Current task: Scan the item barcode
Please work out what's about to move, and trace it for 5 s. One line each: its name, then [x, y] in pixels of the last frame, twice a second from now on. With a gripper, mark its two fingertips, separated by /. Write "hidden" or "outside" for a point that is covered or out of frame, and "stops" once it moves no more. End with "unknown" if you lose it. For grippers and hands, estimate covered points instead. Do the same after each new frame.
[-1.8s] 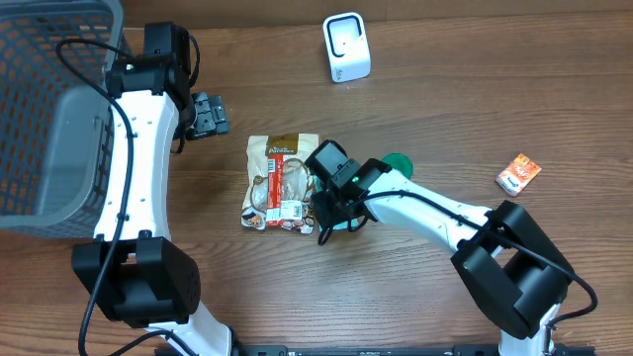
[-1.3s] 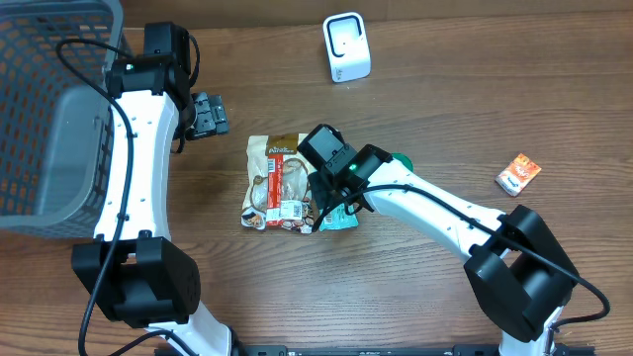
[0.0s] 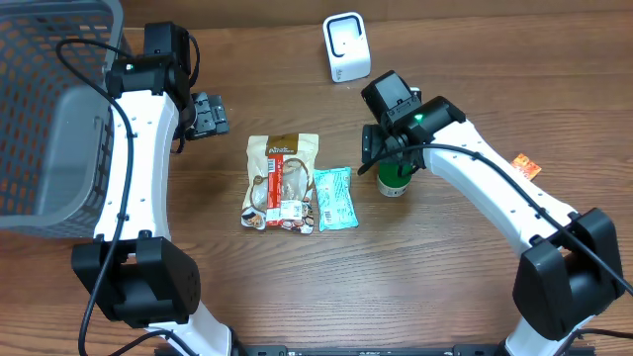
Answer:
jar with green lid: [395, 175] [395, 175] [397, 178] [401, 194] [402, 198] stops
robot's right gripper: [374, 151]/[415, 151] [375, 160]/[416, 160] [386, 174]/[416, 174] [391, 194]/[422, 193] [386, 199]/[426, 198] [384, 199]/[423, 199] [384, 205]/[421, 203] [388, 208]/[423, 206] [388, 212]/[425, 207] [388, 206]/[418, 201] [382, 207]/[420, 196]

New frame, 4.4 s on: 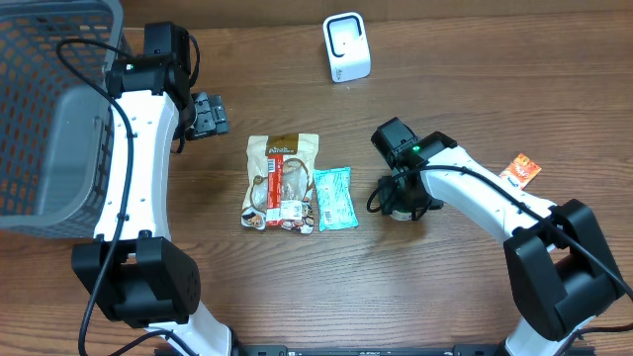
jar with green lid: [403, 199] [403, 199] [403, 199] [403, 199] [403, 199] [402, 194] [399, 158] hidden hidden hidden [351, 21]
robot's right gripper: [388, 207]/[419, 202] [384, 207]/[420, 197] [382, 204]/[418, 198] [383, 208]/[419, 202] [385, 207]/[417, 202] [389, 209]/[418, 204] [380, 161]/[413, 156] [368, 116]/[401, 112] [345, 79]/[377, 75] [328, 51]/[358, 46] [341, 29]/[368, 27]

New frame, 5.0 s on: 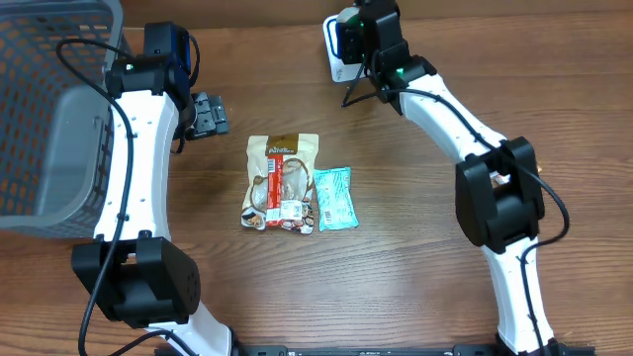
jar with green lid: [351, 21] [348, 18] [345, 15] [343, 13] [352, 14] [399, 32] [463, 125] [479, 152] [482, 163] [485, 169] [490, 176]
robot's right gripper: [341, 29]/[368, 27] [334, 15]/[361, 13] [331, 15]/[357, 13] [334, 14]/[359, 13] [336, 20]/[362, 19] [391, 64]/[421, 64] [449, 141]/[479, 144] [461, 165]/[491, 169] [466, 167]/[497, 170] [463, 168]/[502, 172] [472, 178]/[507, 180]

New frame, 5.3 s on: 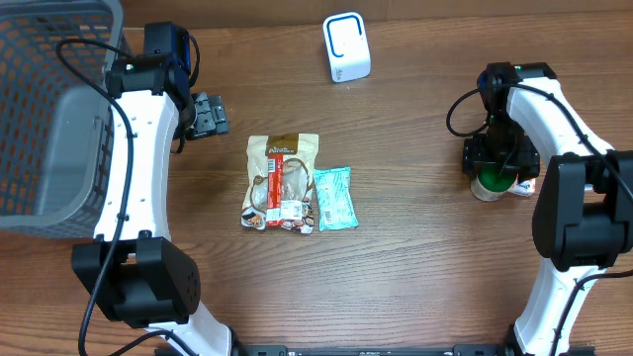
jar with green lid: [493, 180] [500, 180] [508, 181] stops
robot's left gripper: [164, 141]/[214, 128] [164, 141]/[214, 128] [164, 141]/[214, 128] [164, 141]/[214, 128] [164, 141]/[214, 128] [164, 141]/[214, 128] [164, 141]/[214, 128] [169, 141]/[219, 127] [266, 146]/[266, 146] [305, 179]/[305, 179] [329, 189]/[329, 189]
robot's right gripper: [473, 181]/[516, 182] [488, 179]/[531, 182] [475, 131]/[525, 139] [394, 126]/[431, 131] [327, 190]/[363, 184] [339, 187]/[356, 184] [341, 186]/[355, 184] [341, 187]/[355, 185] [341, 187]/[355, 186] [341, 189]/[359, 188] [359, 183]/[378, 185]

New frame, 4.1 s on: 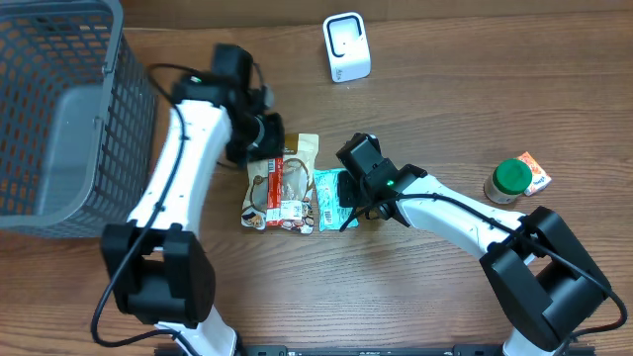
teal snack packet: [335, 199] [335, 199] [335, 199] [340, 197] [357, 190] stops
robot's left gripper: [278, 156]/[279, 156] [313, 182]/[313, 182] [324, 187]/[324, 187] [318, 187]/[318, 187] [344, 173]/[344, 173] [345, 169]/[354, 169] [334, 171]/[337, 170] [328, 197]/[333, 196] [327, 190]/[338, 188] [332, 206]/[342, 206] [329, 204]/[338, 203]
robot's right gripper: [342, 189]/[356, 188] [342, 190]/[361, 189] [358, 183]/[376, 185] [348, 183]/[363, 183] [362, 187]/[379, 189] [358, 194]/[383, 198] [374, 184]/[402, 189] [373, 183]/[401, 186] [372, 181]/[401, 185] [372, 181]/[401, 184] [368, 175]/[399, 178]

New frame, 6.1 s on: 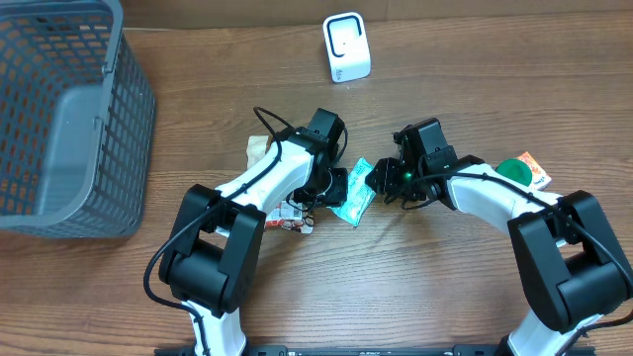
teal snack packet: [355, 192] [355, 192] [355, 192] [354, 193] [356, 183] [357, 180] [357, 180] [361, 186] [362, 133] hidden hidden
robot's left gripper: [327, 203]/[337, 202] [327, 202]/[337, 202] [327, 202]/[337, 202] [323, 200]/[335, 199] [288, 146]/[309, 143] [199, 147]/[244, 129] stops
robot's right gripper: [365, 183]/[382, 186] [368, 184]/[375, 185] [369, 185]/[370, 185] [370, 188]/[371, 188] [371, 177]/[372, 177] [372, 170]/[373, 169] [373, 170]/[373, 170] [374, 175]/[375, 175] [378, 118]/[378, 117] [386, 30]/[387, 30] outside

